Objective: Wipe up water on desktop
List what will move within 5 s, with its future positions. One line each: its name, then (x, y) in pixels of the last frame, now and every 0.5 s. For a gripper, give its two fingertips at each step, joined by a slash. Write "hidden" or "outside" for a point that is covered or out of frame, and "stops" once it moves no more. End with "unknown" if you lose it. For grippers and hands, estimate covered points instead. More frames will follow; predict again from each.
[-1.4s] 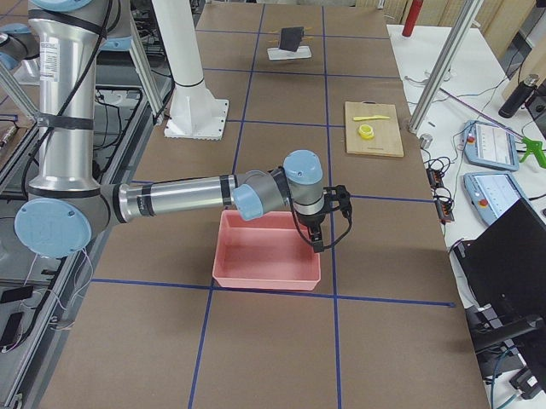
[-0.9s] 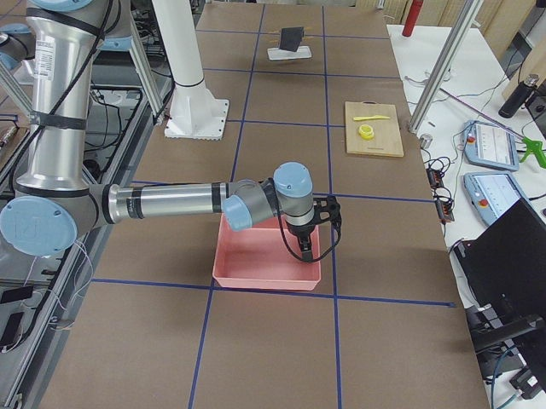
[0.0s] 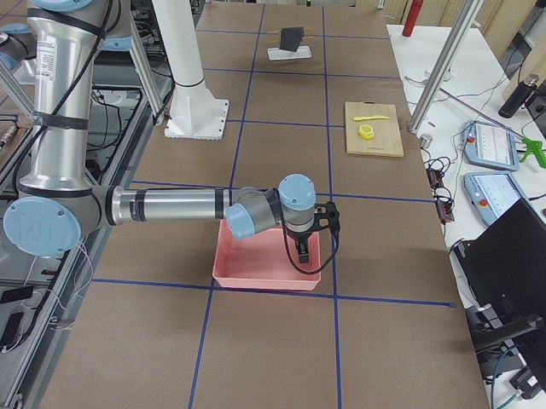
dark gray cloth: (291, 38) (291, 38) (291, 38) (291, 38) (291, 38) (300, 46) (309, 54) (312, 64) (309, 76) (305, 88) (300, 92)
robot's left gripper: (307, 3)/(308, 9) (301, 22)/(304, 28) (293, 30)/(296, 35) (291, 30)/(292, 34) (291, 32)/(291, 32) (291, 29)/(292, 29) (311, 33)/(311, 33) (315, 59)/(315, 59) (314, 76)/(315, 76) (309, 83)/(309, 83) (303, 82)/(303, 82)
robot's right gripper: (298, 230)/(303, 257) (297, 225)/(302, 251) (297, 222)/(303, 248) (297, 222)/(303, 248) (297, 223)/(302, 249) (303, 218)/(309, 243) (323, 177)/(330, 200) (318, 127)/(330, 145) (293, 92)/(306, 106) (279, 84)/(292, 97) (279, 84)/(291, 97)

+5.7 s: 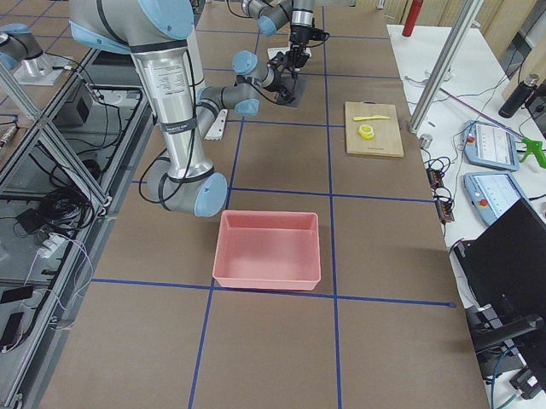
dark gray cloth: (292, 91) (291, 90) (290, 89) (290, 95) (287, 112) (277, 134) (268, 156) (262, 163) (261, 149) (260, 138) (259, 146)
robot's left gripper: (294, 81)/(294, 81) (293, 80)/(294, 80) (293, 81)/(294, 81) (299, 75)/(303, 75) (321, 45)/(335, 43) (334, 23)/(346, 20) (333, 7)/(340, 7) outside/(330, 4) stops
robot's right gripper: (282, 85)/(293, 99) (281, 87)/(289, 98) (284, 91)/(285, 92) (284, 91)/(284, 92) (281, 115)/(281, 116) (278, 160)/(277, 161) (265, 180)/(265, 181) (254, 146)/(254, 147) (257, 115)/(257, 116) (255, 143)/(255, 144) (250, 176)/(250, 177)

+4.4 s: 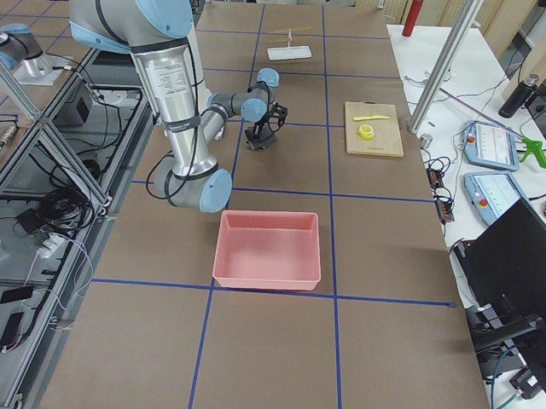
dark gray cloth: (260, 137) (259, 145) (258, 152) (258, 154) (259, 119) (261, 144) (263, 167) (269, 178) (268, 195) (263, 220) (258, 244)
robot's right gripper: (256, 138)/(256, 139) (251, 172)/(251, 173) (250, 184)/(250, 185) (253, 149)/(253, 150) (256, 116)/(256, 117) (258, 133)/(258, 133) (255, 170)/(255, 171) (264, 175)/(264, 176) (283, 180)/(283, 181) (267, 221)/(267, 222) (252, 240)/(252, 243)

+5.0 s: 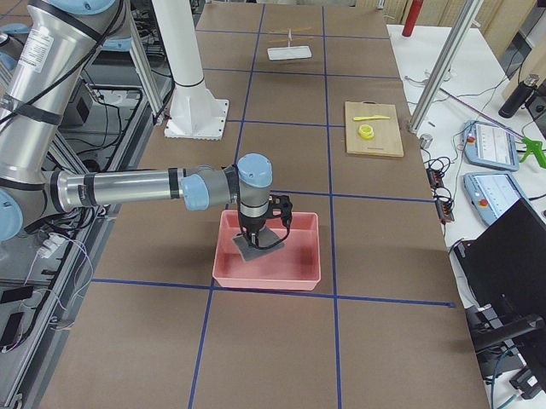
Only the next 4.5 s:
dark gray cloth: (258, 244) (258, 254) (258, 264) stops
robot's right gripper: (252, 240)/(252, 243) (253, 235)/(254, 255) (267, 233)/(268, 259) (276, 239)/(275, 266) (279, 239)/(282, 266) (282, 240)/(288, 267) (283, 239)/(288, 266) (283, 237)/(289, 264) (287, 233)/(291, 260) (289, 229)/(293, 256)

